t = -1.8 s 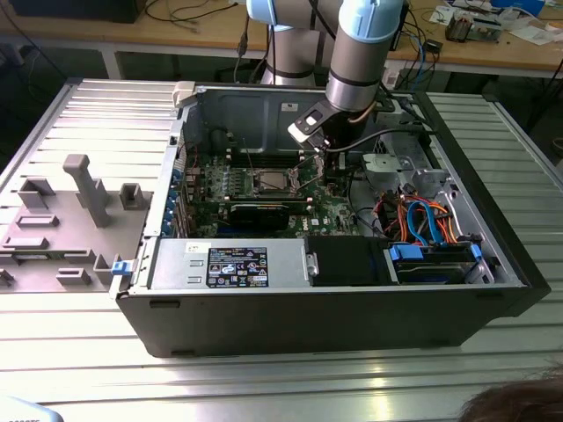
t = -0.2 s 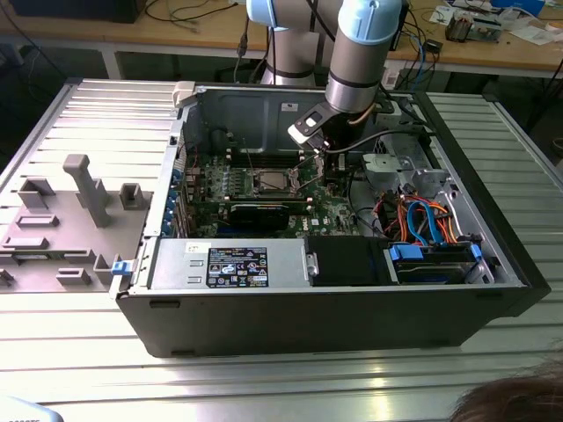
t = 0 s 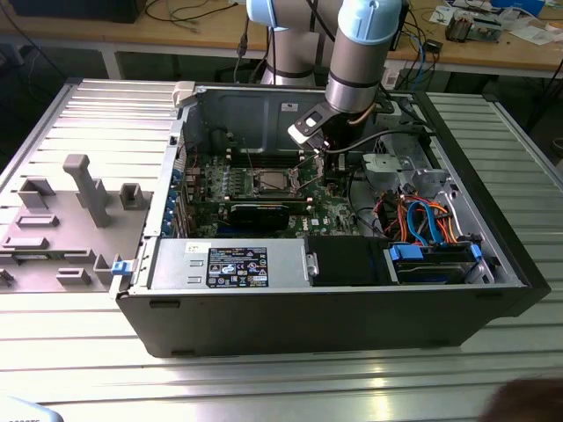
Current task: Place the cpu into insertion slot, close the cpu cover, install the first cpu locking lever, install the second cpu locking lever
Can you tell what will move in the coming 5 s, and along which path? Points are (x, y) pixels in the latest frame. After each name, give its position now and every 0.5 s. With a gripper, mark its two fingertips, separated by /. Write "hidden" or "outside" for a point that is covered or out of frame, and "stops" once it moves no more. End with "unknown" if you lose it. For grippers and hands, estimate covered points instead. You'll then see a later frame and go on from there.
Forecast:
gripper: (327, 185)/(327, 184) (327, 185)/(327, 184) (328, 183)/(328, 182) (329, 177)/(329, 177) (331, 173)/(330, 172) (330, 172)/(330, 172) (327, 172)/(327, 172) (322, 172)/(322, 172) (319, 172)/(319, 172) (319, 172)/(319, 171) (319, 167)/(319, 167)

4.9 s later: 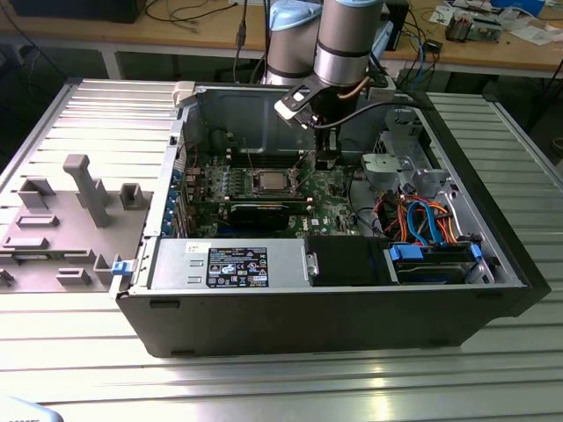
metal CPU socket cover: (304, 169) (297, 171) (290, 174) (284, 176) (277, 178) stops
gripper: (319, 168)/(319, 168) (318, 165)/(318, 165) (309, 165)/(309, 165) (302, 165)/(302, 165) (298, 165)/(298, 165) (289, 167)/(289, 167) (280, 170)/(280, 170) (270, 173)/(270, 173) (264, 177)/(264, 177) stops

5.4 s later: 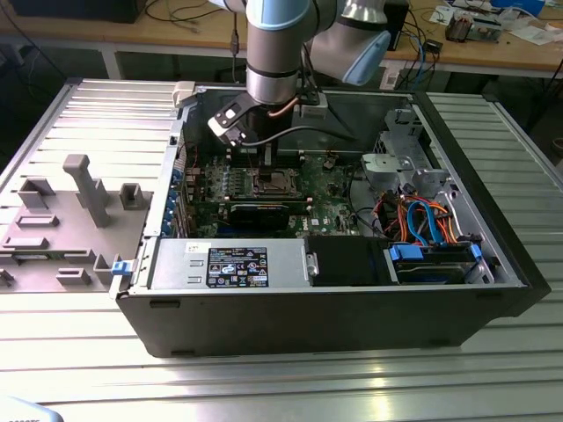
gripper: (265, 180)/(265, 180) (269, 180)/(269, 180) (269, 178)/(269, 178) (269, 177)/(269, 177) (269, 177)/(269, 177) (269, 176)/(269, 176) (270, 173)/(270, 172) (270, 169)/(270, 169) (270, 165)/(270, 165) (270, 161)/(270, 161) (271, 156)/(271, 156)

